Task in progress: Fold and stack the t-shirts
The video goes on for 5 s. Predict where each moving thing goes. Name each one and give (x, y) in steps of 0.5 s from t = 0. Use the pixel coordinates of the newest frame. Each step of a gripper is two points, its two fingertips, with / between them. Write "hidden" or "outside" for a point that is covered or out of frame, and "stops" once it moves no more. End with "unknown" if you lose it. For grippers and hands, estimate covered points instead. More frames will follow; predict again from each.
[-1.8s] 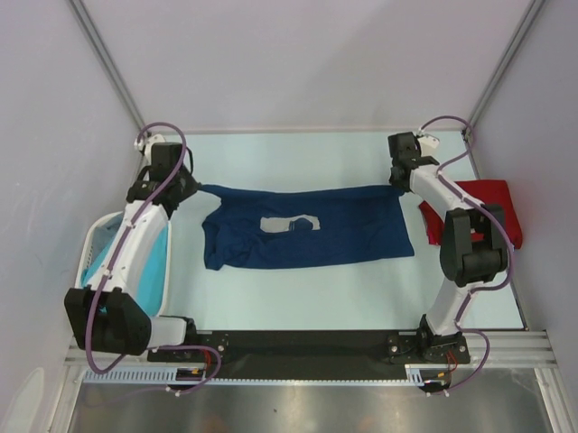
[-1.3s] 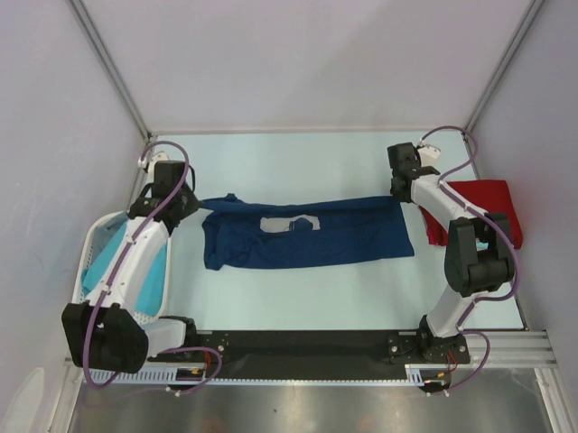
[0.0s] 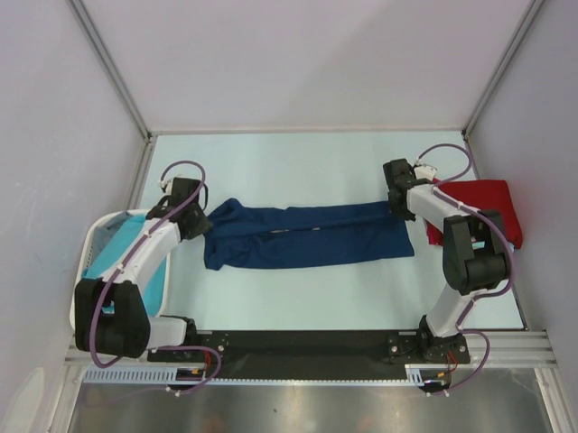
robot's left gripper: (200, 230)/(202, 229) (204, 207)/(216, 200) (256, 216)/(262, 214) (265, 225)/(271, 224) (263, 233)/(269, 232) (250, 203)/(258, 201) (240, 234)/(246, 233) (222, 223)/(230, 221) (229, 218)/(239, 216) (222, 210)/(231, 207) (226, 207)/(236, 204)
robot's right gripper: (407, 215)/(407, 215) (394, 180)/(408, 187) (366, 196)/(374, 198) (367, 222)/(371, 223) (366, 229)/(369, 230) (360, 200)/(364, 201) (361, 208)/(365, 209) (359, 210)/(363, 211) stops

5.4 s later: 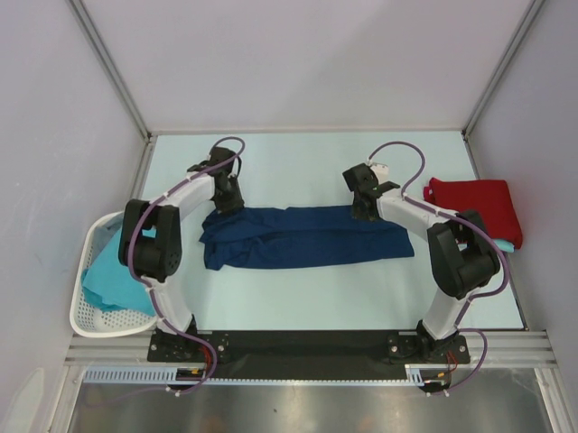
robot's left gripper: (233, 213)/(241, 211) (230, 207)/(230, 207) (216, 208)/(216, 208) (207, 210)/(222, 205) (227, 219)/(241, 215) (234, 223)/(247, 220) (234, 207)/(248, 204) (233, 219)/(247, 216) (239, 223)/(239, 223) (239, 212)/(239, 212) (246, 229)/(246, 229)

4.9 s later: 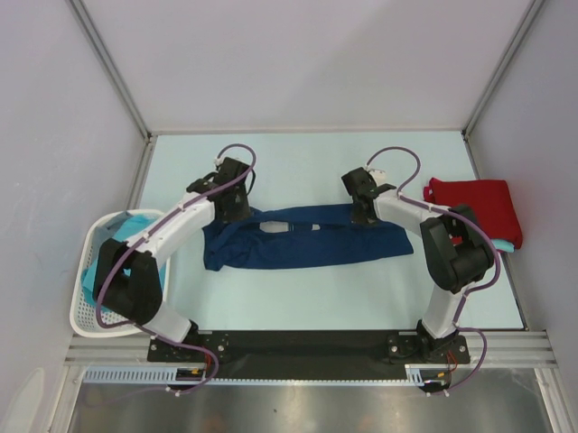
robot's left gripper: (244, 218)/(244, 218) (239, 249)/(243, 249) (238, 215)/(259, 211) (245, 227)/(253, 227) (236, 225)/(244, 223) (234, 218)/(245, 216) (236, 225)/(248, 223) (246, 229)/(261, 226) (244, 236)/(260, 234) (239, 236)/(257, 233) (233, 240)/(250, 237)
robot's right gripper: (361, 222)/(363, 222) (360, 221)/(362, 222) (357, 221)/(359, 221) (360, 221)/(362, 222) (361, 221)/(363, 222) (363, 219)/(365, 219) (364, 218)/(366, 219) (361, 218)/(368, 220) (361, 224)/(371, 227) (363, 227)/(376, 230) (363, 227)/(376, 230)

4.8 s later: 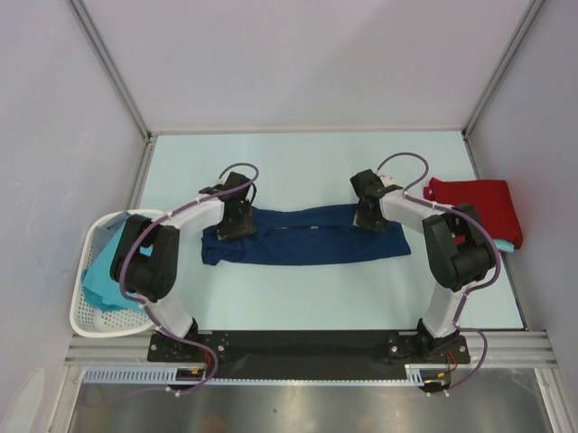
navy blue t-shirt: (301, 235) (301, 235) (301, 235) (298, 235) (301, 233) (296, 238) (293, 242) (295, 243) (290, 241) stops
robot's left gripper: (232, 240)/(249, 236) (241, 239)/(242, 239) (243, 238)/(243, 238) (248, 230)/(248, 230) (265, 196)/(265, 196) (282, 187)/(282, 187) (311, 194)/(311, 194) (313, 191)/(313, 191) (286, 179)/(286, 179) (283, 162)/(296, 162) (248, 157)/(266, 155)
robot's right gripper: (363, 227)/(376, 231) (365, 227)/(366, 227) (365, 228)/(365, 228) (348, 247)/(348, 247) (335, 263)/(335, 263) (311, 280)/(311, 280) (273, 292)/(273, 292) (274, 291)/(274, 291) (286, 288)/(286, 288) (269, 282)/(298, 271) (295, 190)/(324, 190)

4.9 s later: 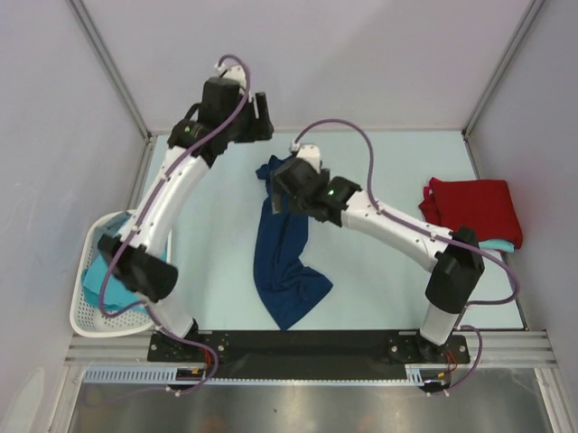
robot's left gripper: (250, 131)/(273, 129) (243, 203)/(259, 202) (250, 201)/(265, 200) (253, 193)/(269, 191) (251, 201)/(266, 199) (253, 196)/(267, 195) (260, 189)/(274, 188) (258, 190)/(272, 188) (260, 191)/(272, 189) (265, 191)/(268, 191) (267, 190)/(267, 190)
robot's right gripper: (279, 203)/(311, 201) (310, 180)/(328, 181) (316, 175)/(332, 177) (314, 180)/(331, 182) (316, 181)/(322, 182) (324, 181)/(324, 181) (330, 177)/(340, 179) (314, 173)/(329, 175) (314, 179)/(325, 181) (319, 181)/(319, 181) (324, 181)/(324, 181)

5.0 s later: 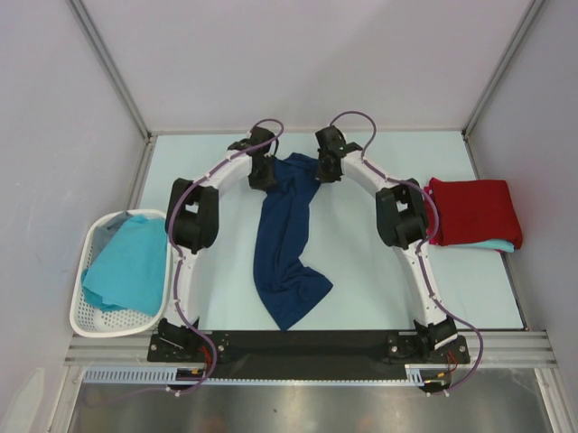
navy blue t-shirt: (288, 241) (296, 233) (302, 226) (305, 223) stops
robot's left gripper: (267, 190)/(267, 190) (267, 182)/(267, 182) (270, 167)/(270, 167) (261, 177)/(269, 175) (255, 226)/(266, 225) (253, 245)/(265, 245) (256, 259)/(267, 260) (262, 263)/(272, 265) (263, 262)/(273, 263) (264, 264)/(274, 265) (271, 263)/(280, 264)
robot's right gripper: (323, 181)/(323, 181) (345, 178)/(345, 178) (354, 171)/(354, 171) (343, 175)/(366, 180) (343, 230)/(360, 232) (332, 273)/(350, 273) (328, 296)/(345, 296) (325, 297)/(340, 297) (324, 291)/(337, 291) (330, 292)/(330, 292) (333, 304)/(333, 304)

